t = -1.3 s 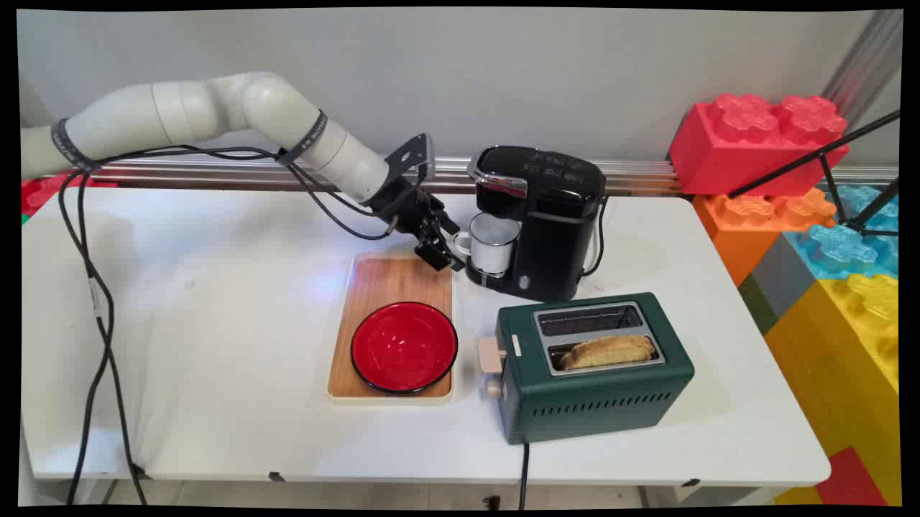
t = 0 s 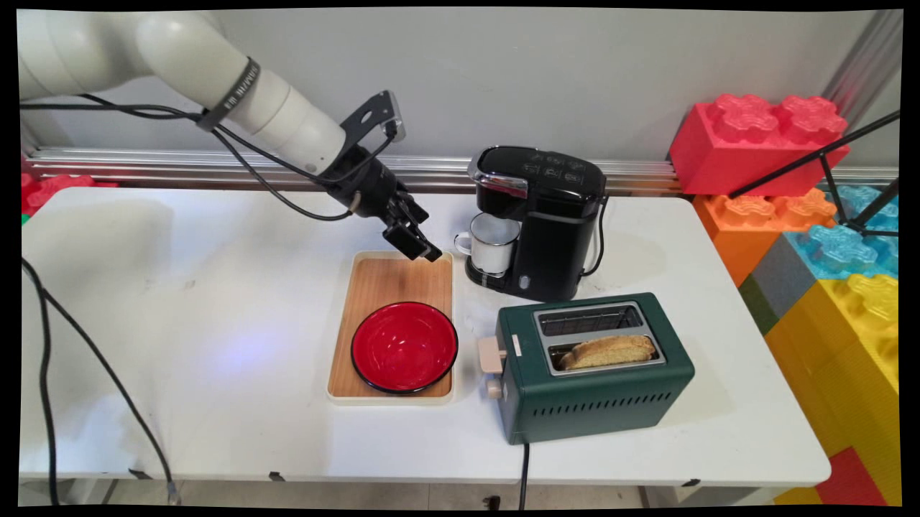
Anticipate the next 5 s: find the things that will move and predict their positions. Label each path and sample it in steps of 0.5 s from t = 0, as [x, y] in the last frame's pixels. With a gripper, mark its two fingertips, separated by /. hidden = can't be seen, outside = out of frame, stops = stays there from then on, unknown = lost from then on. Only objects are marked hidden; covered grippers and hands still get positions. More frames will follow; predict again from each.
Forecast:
black robot gripper: [436, 257]/[424, 217] [430, 283]/[417, 237] [428, 317]/[416, 262] [432, 327]/[427, 289] [442, 326]/[445, 313] [461, 335]/[466, 328] [477, 348]/[482, 341] [484, 356]/[488, 349] [487, 361]/[491, 353] [488, 365]/[492, 358] [488, 369]/[491, 362]

